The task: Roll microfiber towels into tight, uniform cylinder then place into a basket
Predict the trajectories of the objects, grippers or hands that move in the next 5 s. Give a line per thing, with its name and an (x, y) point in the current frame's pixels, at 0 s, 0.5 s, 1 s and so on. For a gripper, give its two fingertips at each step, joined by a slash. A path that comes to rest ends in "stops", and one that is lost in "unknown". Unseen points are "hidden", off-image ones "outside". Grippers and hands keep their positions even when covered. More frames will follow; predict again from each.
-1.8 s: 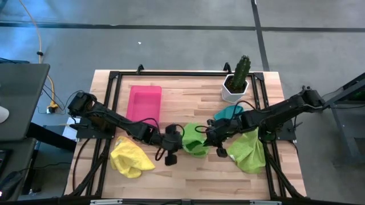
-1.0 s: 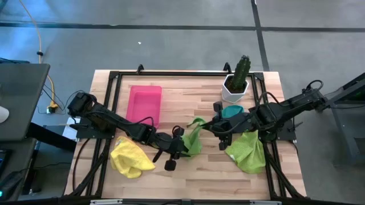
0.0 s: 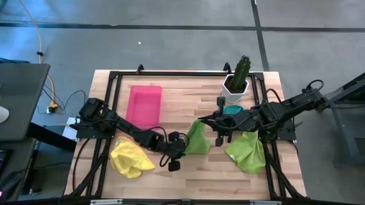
green microfiber towel: (197, 140) (193, 140) (192, 131) (191, 120) (190, 108) (189, 103) (189, 99) (189, 107) (190, 131) (185, 152) (184, 151)
robot's left gripper: (186, 154)/(186, 155) (176, 149)/(176, 149) (163, 118)/(163, 118) (165, 117)/(165, 117) (161, 104)/(161, 104) (161, 103)/(161, 103) (156, 86)/(156, 86) (161, 116)/(161, 116) (162, 146)/(162, 146) (159, 168)/(159, 168) (156, 169)/(156, 169)
robot's right gripper: (199, 119)/(199, 119) (205, 121)/(205, 121) (213, 110)/(213, 110) (211, 114)/(211, 114) (216, 97)/(216, 97) (217, 92)/(217, 92) (222, 78)/(222, 78) (221, 109)/(221, 109) (216, 141)/(216, 141) (213, 164)/(213, 164) (214, 162)/(214, 162)

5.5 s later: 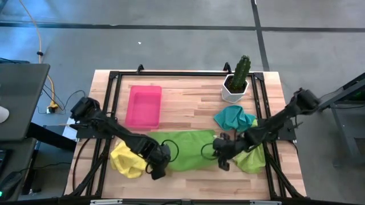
robot's left gripper: (161, 163)/(161, 163) (158, 147)/(158, 147) (155, 141)/(155, 141) (155, 139)/(155, 139) (156, 135)/(156, 135) (156, 135)/(156, 135) (157, 134)/(157, 134) (157, 135)/(157, 135) (155, 133)/(157, 137) (141, 130)/(144, 134) (150, 144)/(151, 148)
robot's right gripper: (212, 154)/(212, 154) (210, 138)/(210, 138) (210, 137)/(210, 137) (209, 136)/(209, 136) (210, 133)/(210, 133) (209, 134)/(210, 131) (206, 137)/(207, 134) stops

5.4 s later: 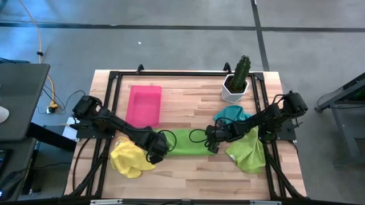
green microfiber towel: (182, 142) (182, 144) (182, 146) (181, 149) (181, 152) (183, 151) (191, 145) (197, 137) (196, 135) (190, 138) (184, 137)
robot's left gripper: (154, 144)/(156, 148) (148, 155)/(149, 159) (161, 153)/(162, 158) (164, 152)/(165, 157) (159, 168)/(160, 173) (160, 168)/(161, 173) (160, 167)/(161, 173) (161, 166)/(161, 172) (160, 165)/(161, 171) (162, 162)/(162, 168) (160, 159)/(161, 164)
robot's right gripper: (209, 138)/(210, 134) (208, 138)/(210, 134) (210, 142)/(212, 139) (200, 155)/(199, 151) (182, 152)/(180, 149) (175, 152)/(173, 149) (191, 147)/(191, 144) (192, 129)/(193, 125) (210, 139)/(209, 135) (192, 149)/(191, 144) (195, 143)/(194, 139)

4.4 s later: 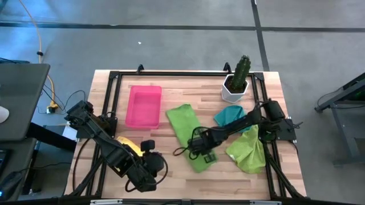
robot's left gripper: (162, 162)/(162, 168) (160, 161)/(161, 167) (154, 145)/(155, 150) (138, 119)/(139, 122) (160, 134)/(160, 139) (178, 150)/(178, 155) (181, 160)/(181, 166) (179, 165)/(179, 171) (179, 168)/(178, 174) (181, 166)/(179, 172) (182, 163)/(180, 169)
robot's right gripper: (199, 149)/(198, 145) (191, 143)/(190, 139) (207, 133)/(207, 130) (219, 125)/(220, 122) (205, 139)/(205, 136) (202, 148)/(201, 143) (201, 158)/(199, 154) (201, 163)/(199, 156) (208, 162)/(205, 156) (209, 161)/(205, 155) (206, 162)/(203, 156)

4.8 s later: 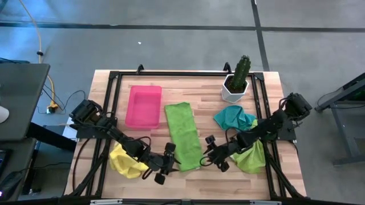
robot's right gripper: (206, 161)/(203, 155) (205, 162)/(202, 157) (204, 163)/(201, 157) (202, 164)/(199, 158) (202, 163)/(201, 160) (201, 162)/(201, 162) (200, 161)/(200, 161) (201, 164)/(201, 164) (199, 160)/(199, 160) (203, 168)/(203, 165) (204, 176)/(202, 172)

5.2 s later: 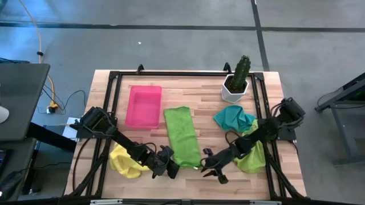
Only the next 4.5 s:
robot's left gripper: (177, 168)/(177, 168) (177, 167)/(177, 167) (177, 167)/(177, 167) (179, 168)/(179, 168) (175, 172)/(176, 175) (183, 169)/(182, 174) (182, 174)/(180, 179) (181, 168)/(181, 173) (181, 164)/(180, 169) (178, 165)/(178, 170)
robot's right gripper: (203, 177)/(201, 173) (202, 177)/(200, 173) (196, 166)/(195, 163) (197, 162)/(196, 159) stops

